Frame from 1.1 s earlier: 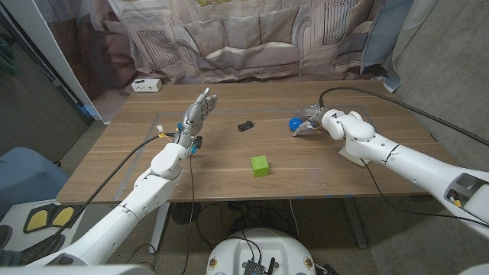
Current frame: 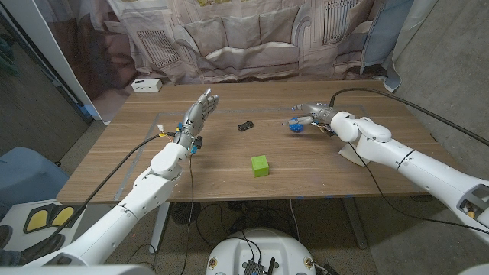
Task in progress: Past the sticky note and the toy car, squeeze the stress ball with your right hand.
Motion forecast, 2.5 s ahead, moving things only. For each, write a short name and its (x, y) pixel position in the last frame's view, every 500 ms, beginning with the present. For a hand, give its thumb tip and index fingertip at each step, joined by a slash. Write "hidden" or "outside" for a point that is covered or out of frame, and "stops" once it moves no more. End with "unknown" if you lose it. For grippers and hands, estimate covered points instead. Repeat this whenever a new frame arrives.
right robot hand: (283, 124)/(293, 108) (285, 115)/(294, 102) (290, 105)/(298, 96) (294, 97)/(301, 90) (298, 91)/(303, 87) (303, 89)/(306, 86)

